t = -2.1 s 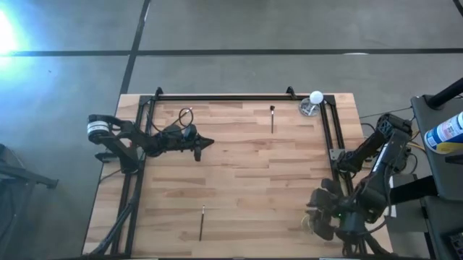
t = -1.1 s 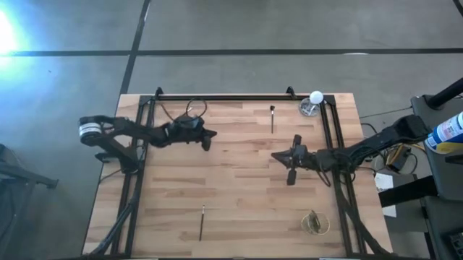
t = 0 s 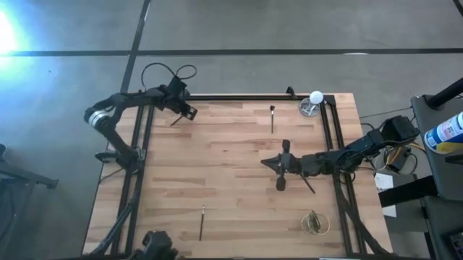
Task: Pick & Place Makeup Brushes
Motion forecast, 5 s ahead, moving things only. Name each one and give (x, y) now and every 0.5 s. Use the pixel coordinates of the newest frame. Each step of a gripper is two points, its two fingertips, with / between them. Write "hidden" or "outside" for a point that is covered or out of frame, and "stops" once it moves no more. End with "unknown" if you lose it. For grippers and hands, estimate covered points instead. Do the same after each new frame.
slim black makeup brush: (182, 117) (182, 117) (182, 116) (181, 113) hidden (230, 147) (237, 152) (244, 156) (246, 157) (249, 159) (258, 164)
robot's left gripper: (187, 110)/(189, 111) (188, 109)/(191, 111) (188, 108)/(188, 108) (189, 103)/(189, 103) (217, 112)/(217, 112) (233, 137)/(233, 137) (245, 146)/(245, 146) (245, 147)/(245, 147) (245, 147)/(245, 147) (245, 147)/(245, 147) (239, 142)/(238, 146)
robot's right gripper: (261, 161)/(261, 161) (257, 163)/(257, 163) (257, 163)/(257, 163) (257, 163)/(257, 163) (258, 162)/(258, 162) (254, 160)/(254, 160) (247, 158)/(248, 153) (246, 153)/(247, 148) (243, 152)/(244, 149) (240, 152)/(241, 152) (253, 158)/(253, 158)

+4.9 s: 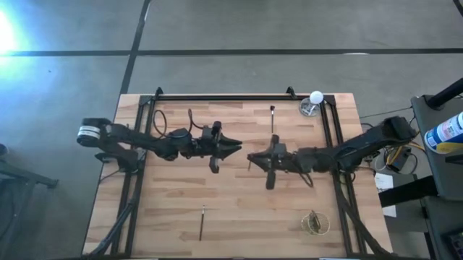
slim black makeup brush: (251, 160) (284, 179) (301, 210) (306, 213) (311, 216) (313, 219) stops
robot's left gripper: (241, 142)/(241, 146) (237, 143)/(237, 147) (237, 146)/(237, 150) (237, 149)/(237, 153) (237, 152)/(237, 156) (237, 152)/(237, 157) (236, 154)/(237, 158) (236, 155)/(236, 156) (222, 171)/(222, 171) (205, 205)/(208, 206) (200, 204)/(205, 205)
robot's right gripper: (247, 156)/(247, 156) (279, 172)/(280, 172) (295, 202)/(295, 202) (308, 209)/(308, 208) (308, 209)/(308, 209) (309, 214)/(311, 210) (309, 214)/(311, 209) (281, 200)/(281, 200) (265, 172)/(265, 172) stops

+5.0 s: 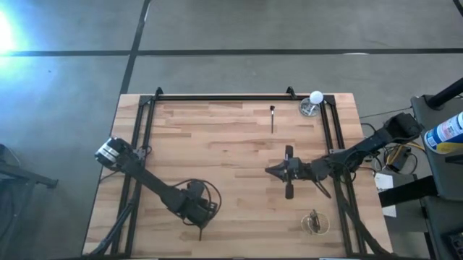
makeup brush with silver ferrule: (202, 223) (202, 223) hidden hidden (231, 187) (242, 182) (248, 177) (255, 177) (266, 181) (282, 193) (298, 204)
robot's left gripper: (200, 204)/(205, 205) (203, 206)/(207, 207) (205, 204)/(205, 204) (210, 191)/(210, 191) (230, 178)/(230, 178) (244, 176)/(244, 176) (250, 170)/(250, 170) (250, 169)/(250, 169) (247, 164)/(247, 167) (244, 165)/(244, 168) (243, 164)/(243, 167)
robot's right gripper: (265, 170)/(265, 170) (265, 170)/(265, 170) (265, 170)/(265, 170) (265, 170)/(265, 170) (265, 170)/(265, 170) (264, 177)/(264, 174) (252, 177)/(252, 169) (247, 172)/(247, 170) (264, 176)/(264, 175) (288, 191)/(288, 191) (300, 201)/(300, 201)

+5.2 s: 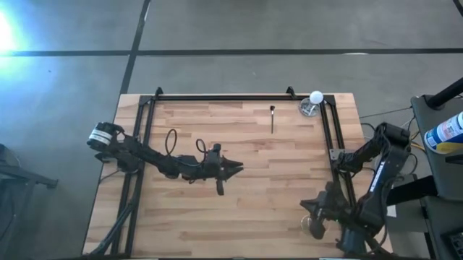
makeup brush with silver ferrule: (305, 209) (307, 213) (311, 218) (314, 220) stops
makeup brush with wide black bristles: (272, 119) (272, 119) (272, 119) (272, 119) (272, 119) (272, 119) (272, 119) (272, 119) (269, 124) (261, 130) (255, 134)
robot's left gripper: (243, 164)/(243, 167) (243, 164)/(243, 167) (243, 162)/(243, 165) (237, 160)/(237, 161) (226, 160)/(226, 160) (224, 149)/(224, 149) (223, 146)/(223, 146) (223, 146)/(223, 146) (219, 142)/(219, 143) (225, 151)/(224, 153) (239, 148)/(239, 151)
robot's right gripper: (301, 203)/(301, 203) (304, 208)/(304, 208) (305, 212)/(306, 209) (302, 210)/(304, 205) (269, 162)/(269, 162) (266, 124)/(266, 124) (270, 114)/(274, 114) (270, 116)/(273, 115) (269, 120)/(269, 120) (255, 126)/(255, 125) (254, 132)/(254, 132)

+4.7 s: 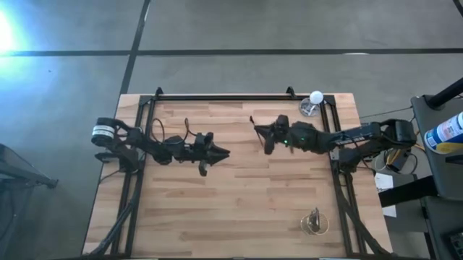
makeup brush with wide black bristles: (257, 132) (254, 135) (252, 137) (250, 139) (250, 138) (250, 134) (247, 131) (247, 131) (261, 140) (278, 162) (299, 196)
robot's left gripper: (229, 152)/(229, 155) (243, 147)/(243, 151) (248, 144)/(248, 148) (252, 143)/(252, 147) (252, 144)/(252, 145) (250, 138)/(250, 138) (248, 135)/(248, 135) (247, 136)/(247, 136) (245, 136)/(247, 140) (241, 139)/(243, 144) (241, 141)/(242, 146)
robot's right gripper: (255, 128)/(255, 128) (252, 135)/(252, 134) (250, 135)/(250, 135) (249, 135)/(249, 135) (249, 136)/(249, 135) (256, 132)/(258, 126) (245, 130)/(249, 122) (244, 124)/(245, 123) (252, 130)/(252, 130) (277, 155)/(278, 155) (294, 190)/(294, 190)

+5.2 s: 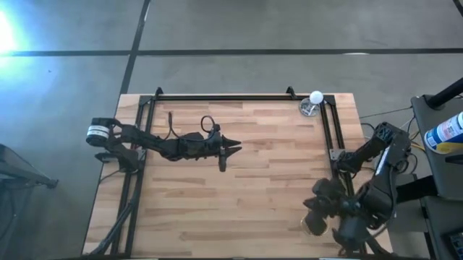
makeup brush with wide black bristles: (307, 209) (310, 213) (312, 217) stops
robot's left gripper: (240, 142)/(242, 146) (240, 143)/(241, 145) (239, 145)/(239, 146) (239, 145)/(239, 146) (238, 146)/(238, 146) (219, 141)/(219, 141) (199, 131)/(199, 131) (190, 133)/(190, 133) (187, 138)/(187, 138) (182, 137)/(182, 137) (182, 135)/(182, 135)
robot's right gripper: (304, 202)/(304, 202) (312, 205)/(313, 205) (310, 216)/(310, 215) (314, 220)/(318, 214) (294, 207)/(294, 206) (261, 171)/(261, 171) (258, 133)/(258, 133) (276, 131)/(276, 131) (287, 139)/(287, 139) (294, 137)/(294, 137) (292, 139)/(292, 139)

